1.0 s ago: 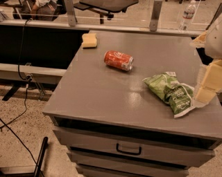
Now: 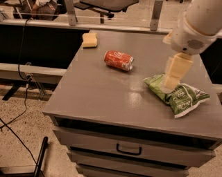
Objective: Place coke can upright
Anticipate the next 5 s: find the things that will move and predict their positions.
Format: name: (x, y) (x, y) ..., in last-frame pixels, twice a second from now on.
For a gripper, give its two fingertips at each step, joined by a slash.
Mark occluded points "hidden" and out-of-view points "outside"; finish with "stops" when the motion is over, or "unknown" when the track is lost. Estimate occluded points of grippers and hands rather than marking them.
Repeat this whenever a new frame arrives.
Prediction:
red coke can: (119, 61) (119, 61) (119, 61) (119, 61) (119, 61) (119, 61) (120, 60) (123, 58) (125, 53) (127, 41) (129, 36)
robot gripper: (166, 91)/(164, 41) (138, 80)/(140, 41) (120, 75)/(126, 41) (105, 73)/(114, 42) (98, 73)/(109, 42) (103, 71)/(112, 49) (108, 67)/(114, 50) (110, 61)/(117, 46) (112, 51)/(119, 40) (117, 39)/(122, 28) (119, 33)/(123, 23)

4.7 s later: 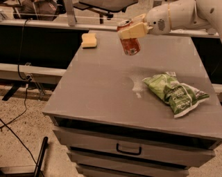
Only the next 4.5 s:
red coke can: (128, 37) (129, 35) (128, 35) (124, 39) (120, 44) (118, 47) (119, 49) (120, 54) (122, 57) (123, 60)
robot gripper: (119, 35)/(123, 24) (120, 33)/(124, 22) (119, 33)/(123, 22) (116, 36)/(120, 26) (112, 41)/(116, 31) (110, 44)/(115, 34) (111, 46)/(116, 36) (112, 49)/(117, 40) (112, 54)/(123, 41) (114, 58)/(133, 39)

